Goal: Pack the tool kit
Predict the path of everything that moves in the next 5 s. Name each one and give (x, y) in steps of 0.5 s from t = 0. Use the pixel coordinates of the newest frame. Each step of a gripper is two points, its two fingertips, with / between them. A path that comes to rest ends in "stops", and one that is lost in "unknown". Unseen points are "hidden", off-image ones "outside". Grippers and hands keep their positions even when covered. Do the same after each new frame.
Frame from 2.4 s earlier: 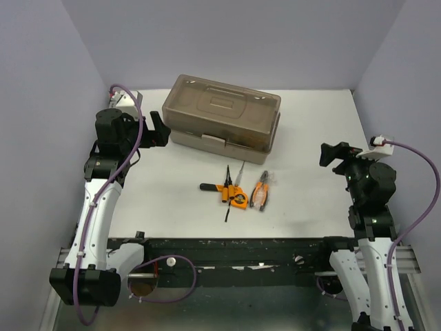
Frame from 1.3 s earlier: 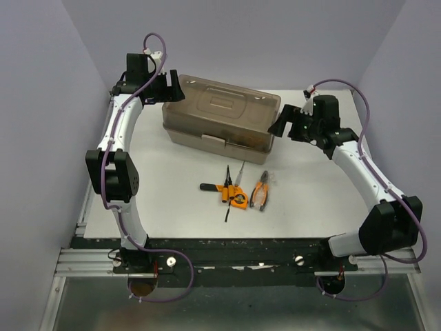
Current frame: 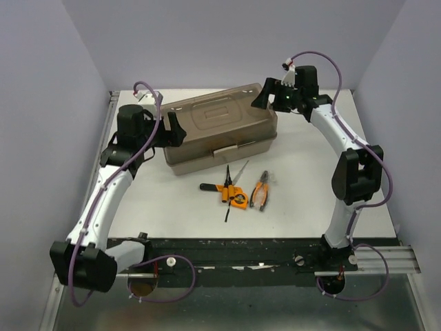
translucent brown toolbox: (220, 129) (209, 131) (204, 131) (198, 128) (197, 131) (196, 131) (197, 132) (197, 133) (199, 135) stops
black and orange utility knife: (220, 188) (220, 188) (220, 188) (220, 188) (220, 188) (220, 188) (221, 189) (224, 190) (228, 191) stops
robot's left gripper: (164, 131)/(185, 132) (161, 106)/(185, 112) (163, 95)/(184, 99) (170, 100)/(188, 102) (169, 114)/(188, 116) (171, 98)/(190, 101) (176, 107)/(185, 108) (170, 114)/(171, 114) (158, 123)/(173, 123) (158, 100)/(178, 100) (171, 117)/(187, 117)
robot's right gripper: (251, 105)/(267, 107) (255, 98)/(273, 104) (256, 128)/(269, 137) (238, 110)/(248, 119) (238, 99)/(248, 108) (246, 126)/(251, 138) (232, 131)/(235, 142) (230, 132)/(232, 142) (231, 133)/(233, 144) (233, 139)/(236, 149) (230, 136)/(233, 145)

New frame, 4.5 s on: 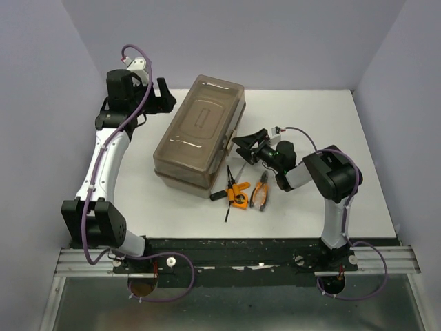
translucent brown toolbox: (200, 136) (200, 136) (199, 134) (198, 133) (198, 131) (198, 130) (198, 129) (207, 128) (218, 129) (214, 127) (210, 125)
robot's left gripper: (155, 100)/(176, 100) (170, 117)/(187, 117) (176, 114)/(186, 114) (176, 112)/(185, 112) (177, 110)/(186, 111) (177, 109)/(186, 110) (176, 109)/(184, 109) (185, 106)/(194, 107) (201, 109)/(210, 110) (199, 111)/(207, 112) (189, 109)/(197, 109)
robot's right gripper: (233, 139)/(236, 149) (231, 136)/(234, 145) (227, 135)/(229, 144) (226, 135)/(228, 145) (229, 134)/(230, 143) (234, 136)/(236, 146) (237, 128)/(245, 136) (231, 123)/(246, 131) (234, 123)/(251, 129) (236, 119)/(250, 124) (224, 108)/(237, 110)

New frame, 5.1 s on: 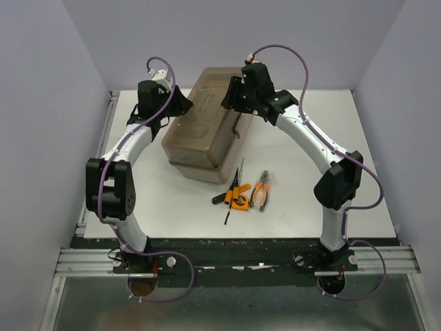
robot's right gripper: (221, 104)/(233, 106) (236, 98)/(253, 105) (244, 113)/(249, 124) (246, 116)/(248, 127) (244, 116)/(246, 127) (243, 114)/(243, 125) (244, 113)/(242, 125) (245, 115)/(243, 126) (246, 114)/(244, 126) (251, 113)/(249, 123) (255, 108)/(262, 117)

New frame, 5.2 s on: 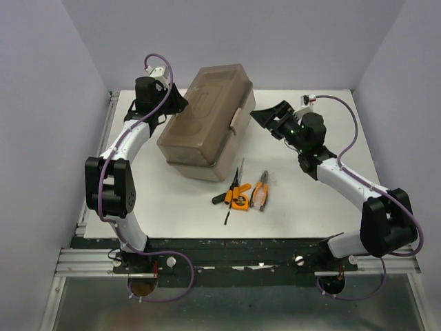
translucent brown toolbox: (206, 123) (204, 125) (203, 128) (203, 128) (205, 128) (218, 125) (221, 123) stops
clear tester screwdriver: (240, 172) (240, 172) (240, 172) (240, 172) (241, 173) (247, 175) (252, 177) stops
robot's left gripper: (180, 106)/(187, 106) (168, 130)/(175, 130) (153, 140)/(167, 137) (155, 121)/(170, 115) (170, 123)/(179, 118) (186, 121)/(193, 119) (189, 122)/(196, 120) (189, 122)/(195, 120) (189, 121)/(195, 120) (186, 121)/(196, 119) (177, 120)/(189, 117)
robot's right gripper: (253, 112)/(263, 121) (251, 123)/(265, 131) (248, 116)/(265, 121) (220, 99)/(238, 98) (198, 105)/(215, 105) (204, 110)/(223, 110) (204, 106)/(221, 109) (206, 104)/(219, 108) (208, 102)/(219, 109) (212, 103)/(225, 111) (226, 104)/(245, 107)

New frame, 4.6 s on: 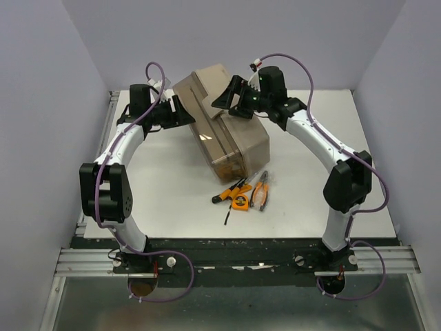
translucent brown toolbox: (222, 123) (222, 123) (225, 122) (228, 119) (229, 113) (235, 114) (238, 117) stops
orange-handled screwdriver: (232, 188) (232, 188) (232, 188) (230, 188) (225, 178) (218, 173) (215, 180) stops
clear tester screwdriver: (252, 177) (252, 177) (253, 177) (255, 177) (256, 177) (256, 178) (258, 180) stops
robot's left gripper: (183, 122)/(194, 119) (180, 121)/(191, 118) (199, 130)/(208, 126) (206, 117)/(215, 114) (209, 101)/(217, 98) (236, 94)/(243, 94) (254, 96)/(260, 98) (238, 86)/(254, 94) (211, 99)/(230, 108) (204, 97)/(221, 103) (212, 95)/(219, 97)
robot's right gripper: (214, 104)/(229, 111) (232, 104)/(252, 106) (245, 122)/(259, 125) (253, 120)/(261, 123) (252, 123)/(257, 128) (248, 144)/(253, 150) (256, 164)/(267, 174) (269, 152)/(285, 161) (274, 143)/(291, 150) (273, 151)/(290, 158) (272, 155)/(288, 163)

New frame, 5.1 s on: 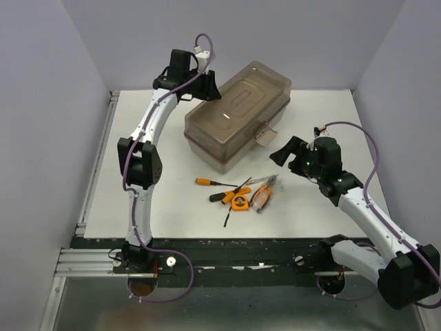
translucent brown toolbox: (238, 117) (236, 116) (236, 115) (236, 115) (236, 115) (235, 115) (234, 114) (233, 114) (232, 114) (228, 111) (223, 106)
robot's left gripper: (212, 95)/(218, 97) (209, 94)/(215, 95) (210, 93)/(215, 95) (210, 93)/(216, 95) (210, 93)/(216, 94) (206, 92)/(212, 93) (206, 92)/(212, 93) (206, 92)/(212, 93) (204, 91)/(210, 92) (198, 89)/(203, 89) (180, 86)/(184, 86)
robot's right gripper: (272, 155)/(288, 163) (264, 145)/(278, 155) (264, 135)/(274, 144) (267, 131)/(278, 140) (268, 136)/(280, 144) (267, 135)/(280, 143) (263, 129)/(275, 139) (257, 128)/(268, 139) stops

